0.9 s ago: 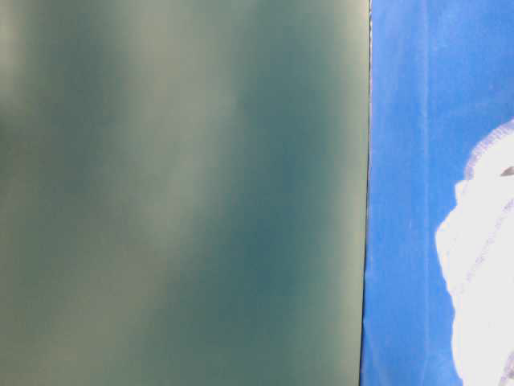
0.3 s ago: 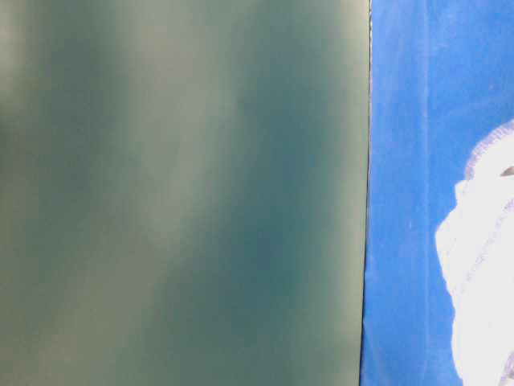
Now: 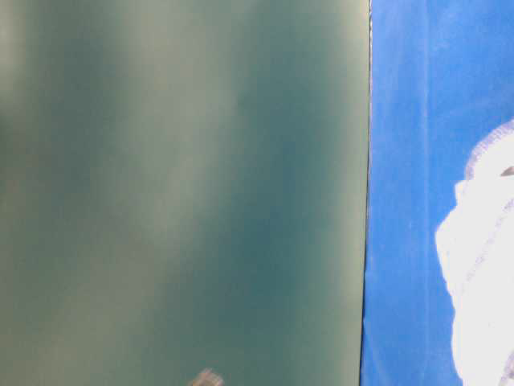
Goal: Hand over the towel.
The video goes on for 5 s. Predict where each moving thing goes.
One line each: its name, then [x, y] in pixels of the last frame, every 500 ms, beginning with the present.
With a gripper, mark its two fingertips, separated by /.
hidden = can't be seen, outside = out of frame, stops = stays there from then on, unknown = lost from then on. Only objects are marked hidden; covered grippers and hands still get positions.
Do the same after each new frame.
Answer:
white towel with blue stripes: [487, 259] [487, 259] [488, 259] [462, 258] [316, 251] [238, 246] [224, 245] [244, 271] [227, 328] [230, 335] [225, 301]
left gripper: [209, 372]/[219, 380] [369, 324]/[405, 362] [509, 297]/[511, 342] [456, 299]/[465, 310] [193, 283]/[198, 290] [93, 272]/[97, 277] [80, 269]/[85, 275] [90, 266]/[95, 272] [101, 279]/[106, 285] [107, 269]/[112, 275] outside
right gripper: outside outside outside outside outside outside [138, 76]/[153, 71] [161, 204]/[172, 193] [167, 305]/[179, 276] [183, 309]/[189, 293] [176, 266]/[180, 255]

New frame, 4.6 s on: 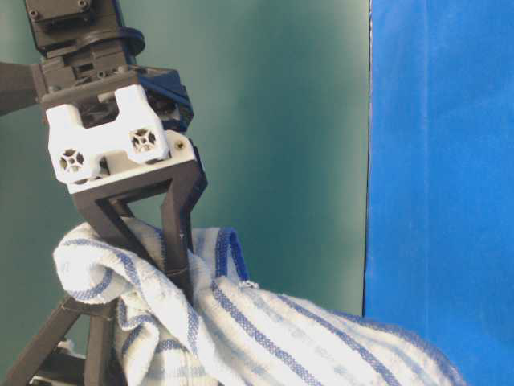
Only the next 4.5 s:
white towel with blue stripes: [233, 334] [223, 291] [213, 249] [308, 230] [405, 212] [467, 214] [470, 248] [470, 261] stops
right gripper: [188, 306]/[191, 294] [173, 255]/[177, 244] [158, 204]/[163, 194] [277, 189]/[276, 186] [400, 176]/[392, 180] [432, 167]/[425, 172] [308, 167]/[313, 162] [156, 108]/[143, 97] [84, 39]/[65, 35] [84, 10]/[71, 13]

